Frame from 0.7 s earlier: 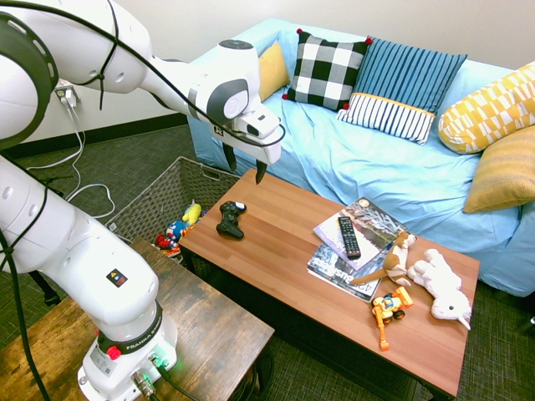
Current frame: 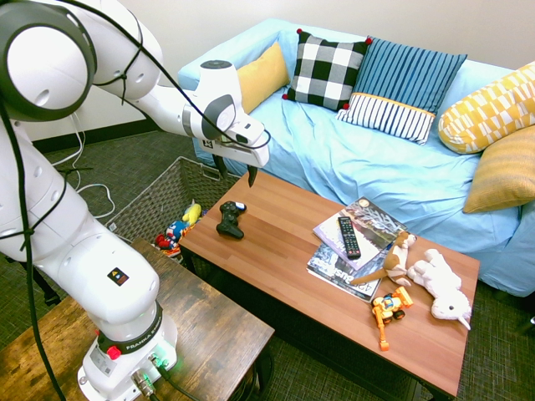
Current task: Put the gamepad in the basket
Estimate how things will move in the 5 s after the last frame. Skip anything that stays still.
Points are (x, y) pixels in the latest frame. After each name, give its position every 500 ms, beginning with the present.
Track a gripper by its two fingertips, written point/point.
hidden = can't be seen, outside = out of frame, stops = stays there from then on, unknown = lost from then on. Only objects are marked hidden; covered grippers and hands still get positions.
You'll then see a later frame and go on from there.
black gamepad: (231, 219) (231, 219) (231, 219) (231, 219) (231, 219) (228, 210) (225, 200) (218, 190) (180, 179) (169, 197) (171, 202)
gripper: (252, 183)/(229, 175) (233, 185)/(210, 181) (236, 205)/(214, 201) (238, 214)/(216, 212) (240, 219)/(219, 216) (242, 222)/(222, 219) (240, 219)/(227, 217) (225, 189)/(212, 187) (187, 175)/(176, 173) (176, 201)/(165, 200) (178, 203)/(167, 202)

